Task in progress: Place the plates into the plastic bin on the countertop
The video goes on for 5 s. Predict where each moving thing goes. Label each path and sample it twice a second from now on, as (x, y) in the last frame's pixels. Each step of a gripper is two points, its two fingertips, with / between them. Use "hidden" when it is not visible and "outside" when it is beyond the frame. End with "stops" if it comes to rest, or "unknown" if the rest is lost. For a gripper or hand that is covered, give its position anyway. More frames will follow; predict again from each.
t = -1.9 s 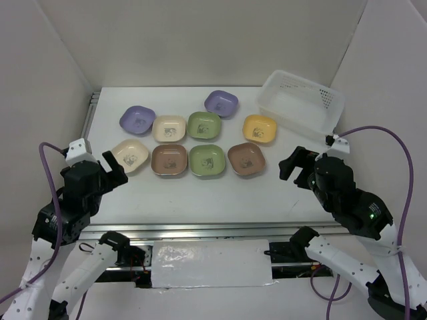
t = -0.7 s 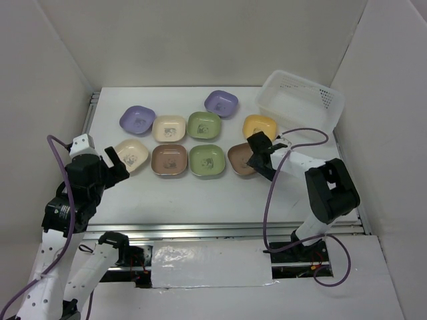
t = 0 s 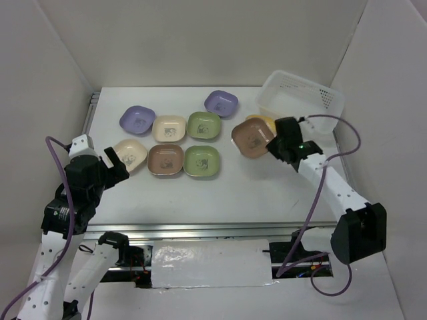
brown square plate: (253, 138) (294, 85) (301, 104) (302, 109) (302, 109) (302, 109) hidden (302, 109) (302, 109) hidden hidden
yellow square plate: (260, 129) (260, 129) (260, 129) (260, 129) (259, 129) (252, 131) (254, 99) (301, 98) (307, 99) (303, 108) (303, 109)
robot's left gripper: (99, 174)/(123, 164) (99, 174)/(123, 164) (101, 174)/(126, 164) (102, 173)/(127, 164) (102, 174)/(126, 165) (101, 174)/(126, 165) (100, 174)/(125, 165) (101, 174)/(126, 165) (108, 173)/(133, 166) stops
robot's right gripper: (271, 148)/(271, 148) (308, 97)/(308, 97) (296, 103)/(308, 118) (266, 114)/(283, 128) (261, 141)/(275, 151) (264, 141)/(266, 142) (267, 117)/(267, 117) (319, 107)/(319, 107) (322, 108)/(322, 108) (303, 98)/(320, 110) (221, 129)/(241, 133)

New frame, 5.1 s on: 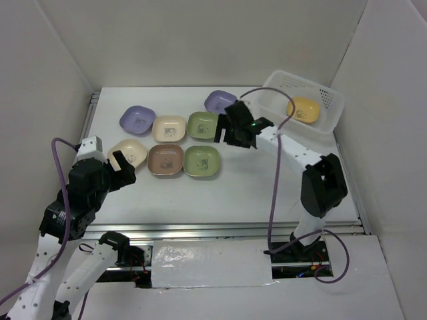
green square plate: (202, 161) (203, 162) (269, 105) (294, 105) (303, 109) (302, 109) (302, 109) (302, 109) (302, 109) hidden hidden
brown square plate: (165, 159) (165, 159) (165, 159) (165, 159) (165, 159) (165, 159) (168, 161) (178, 168) (274, 98) (302, 93) (303, 106)
robot's left gripper: (108, 173)/(133, 166) (108, 173)/(132, 166) (107, 173)/(132, 166) (108, 173)/(133, 167) (113, 173)/(137, 168) (104, 175)/(129, 167) (103, 175)/(128, 167) (102, 175)/(127, 167) (102, 175)/(127, 168) (107, 174)/(132, 167) (114, 162)/(132, 146)
robot's right gripper: (217, 140)/(237, 143) (220, 169)/(220, 169) (282, 120)/(282, 120) (314, 118)/(314, 118) (301, 98)/(319, 109) (182, 144)/(202, 144) (186, 161)/(186, 161) (193, 165)/(193, 165) (301, 90)/(301, 90) (318, 99)/(324, 102) (270, 94)/(293, 100)

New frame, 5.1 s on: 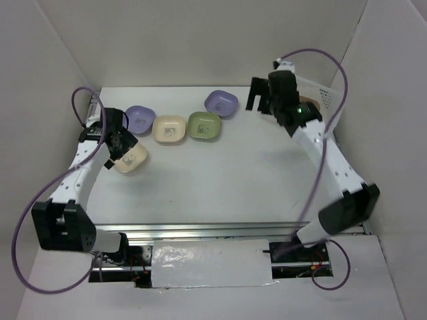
cream square plate: (128, 155) (137, 159) (146, 163) (172, 160) (267, 104) (296, 100) (305, 98) (306, 106) stops
cream square plate: (169, 129) (169, 129) (169, 129) (169, 129) (169, 129) (169, 129) (169, 129) (169, 129) (170, 130) (172, 132) (178, 140)
green square plate: (204, 125) (204, 125) (204, 125) (204, 125) (204, 125) (204, 125) (204, 125) (204, 125) (209, 127) (215, 129) (221, 132)
robot's left gripper: (114, 163)/(131, 146) (122, 177)/(126, 172) (135, 177)/(135, 177) (143, 178)/(146, 176) (136, 162)/(155, 149) (144, 136)/(162, 124) (148, 140)/(167, 131) (148, 140)/(167, 130) (143, 137)/(160, 126) (156, 140)/(157, 140) (160, 147)/(160, 147)
robot's right gripper: (252, 101)/(276, 104) (226, 143)/(249, 142) (189, 152)/(211, 148) (180, 159)/(180, 159) (292, 86)/(292, 86) (314, 102)/(314, 102) (325, 97)/(325, 97) (308, 96)/(328, 102) (257, 99)/(280, 103) (234, 127)/(256, 128) (201, 131)/(222, 133)

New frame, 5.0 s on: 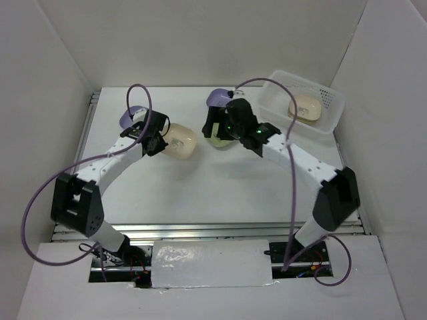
cream square plate: (177, 141) (199, 136) (255, 110) (298, 100) (305, 104) stops
purple square plate: (137, 119) (137, 119) (137, 119) (137, 119) (137, 119) (137, 119) (147, 128) (173, 139) (211, 130) (282, 94) (306, 101)
robot's left gripper: (158, 148)/(158, 148) (155, 153)/(174, 143) (138, 147)/(157, 133) (142, 147)/(161, 135) (124, 146)/(140, 129) (116, 142)/(125, 125) (131, 134)/(131, 134) (160, 146)/(160, 146) (166, 151)/(166, 151) (148, 153)/(165, 141) (168, 142)/(186, 134)
robot's right gripper: (203, 130)/(225, 132) (205, 145)/(205, 145) (307, 105)/(307, 105) (309, 113)/(309, 114) (311, 86)/(315, 108) (242, 115)/(256, 127) (210, 129)/(228, 132) (193, 134)/(211, 130) (197, 149)/(197, 149) (278, 109)/(278, 109) (316, 107)/(319, 109)

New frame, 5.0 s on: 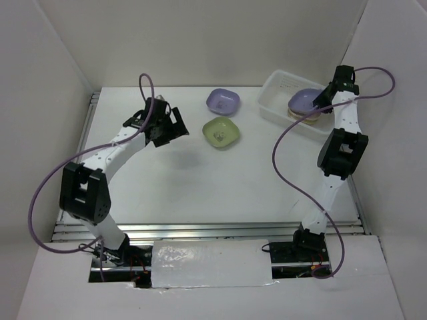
green square plate: (221, 132) (221, 132) (218, 139) (212, 144) (274, 97) (304, 103) stops
purple square plate: (223, 101) (223, 101) (223, 101) (223, 101) (223, 101) (223, 101) (223, 101) (223, 101) (222, 102) (218, 130) (210, 145)
robot's left gripper: (169, 141)/(187, 133) (193, 138)/(210, 131) (205, 145)/(205, 145) (195, 147)/(195, 147) (172, 145)/(193, 137) (175, 137)/(196, 132) (191, 127)/(209, 120) (201, 119)/(213, 107) (208, 111)/(208, 111) (197, 133)/(197, 133) (189, 151)/(189, 151)
robot's right gripper: (315, 106)/(319, 110) (294, 91)/(313, 104) (244, 115)/(265, 120) (224, 143)/(228, 143) (286, 105)/(286, 105) (318, 103)/(324, 107) (300, 91)/(320, 102) (255, 136)/(276, 144) (258, 140)/(278, 147) (235, 144)/(255, 148) (225, 155)/(225, 155)

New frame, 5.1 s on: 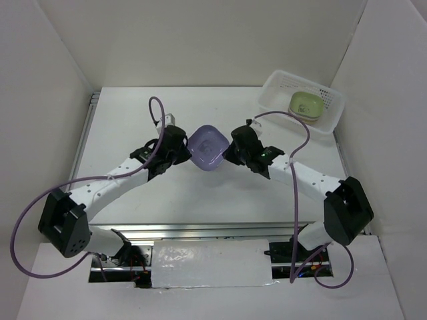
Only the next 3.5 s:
purple square plate: (208, 147) (235, 132) (294, 104) (306, 95) (306, 105) stops
robot's left gripper: (187, 152)/(189, 151) (161, 154)/(181, 145) (131, 169)/(155, 164) (133, 172)/(157, 169) (133, 173)/(157, 170) (125, 154)/(150, 147) (88, 147)/(115, 135) (85, 184)/(110, 171)
robot's right gripper: (225, 154)/(225, 154) (253, 133)/(253, 133) (307, 109)/(307, 109) (309, 114)/(309, 114) (317, 91)/(317, 112) (283, 82)/(300, 99) (297, 160)/(319, 167) (311, 177)/(333, 183)

